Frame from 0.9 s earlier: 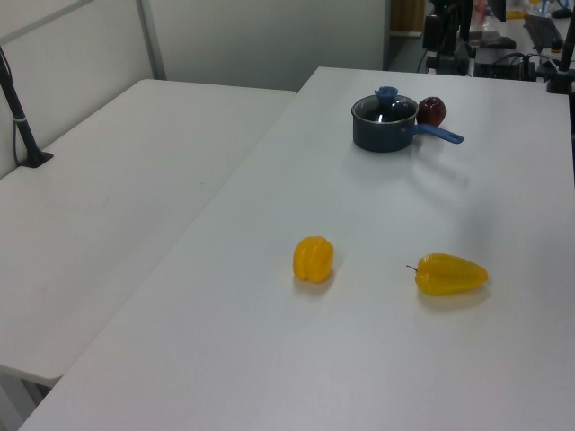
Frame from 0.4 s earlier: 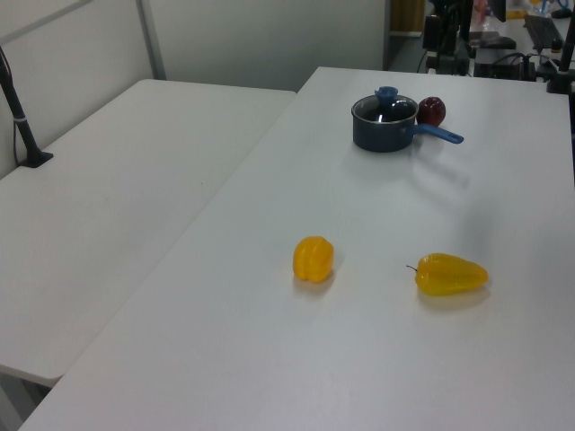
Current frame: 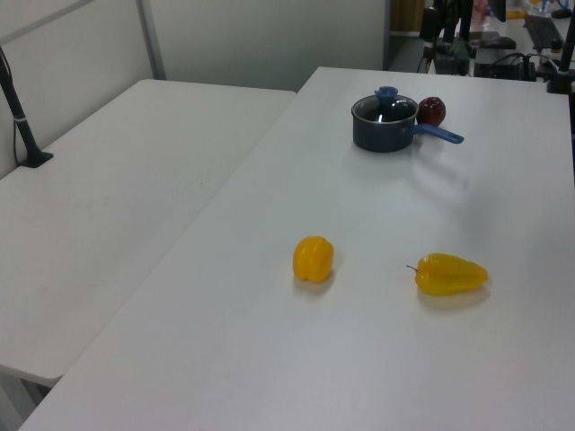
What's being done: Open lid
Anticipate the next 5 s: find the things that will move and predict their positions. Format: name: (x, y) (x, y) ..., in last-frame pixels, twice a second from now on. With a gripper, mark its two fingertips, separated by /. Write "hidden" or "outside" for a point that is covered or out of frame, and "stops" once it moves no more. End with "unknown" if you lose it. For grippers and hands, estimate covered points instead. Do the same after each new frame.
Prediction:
glass lid with blue knob: (385, 107) (385, 107) (385, 107) (385, 107) (385, 107) (385, 106) (384, 100) (375, 98) (352, 134) (340, 178) (333, 195)
black robot gripper: (427, 72)/(447, 52) (402, 57)/(426, 42) (384, 77)/(408, 65) (379, 93)/(404, 79) (379, 98)/(403, 85) (380, 100)/(395, 90) (379, 94)/(392, 85) (370, 90)/(384, 82) (346, 125)/(361, 118) (333, 171)/(347, 162) (326, 189)/(341, 178)

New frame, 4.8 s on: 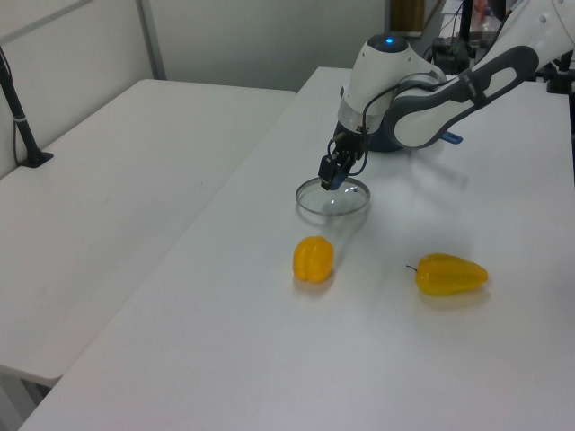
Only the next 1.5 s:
black robot gripper: (326, 187)/(341, 176) (327, 192)/(341, 181) (323, 195)/(344, 181) (344, 164)/(366, 148)

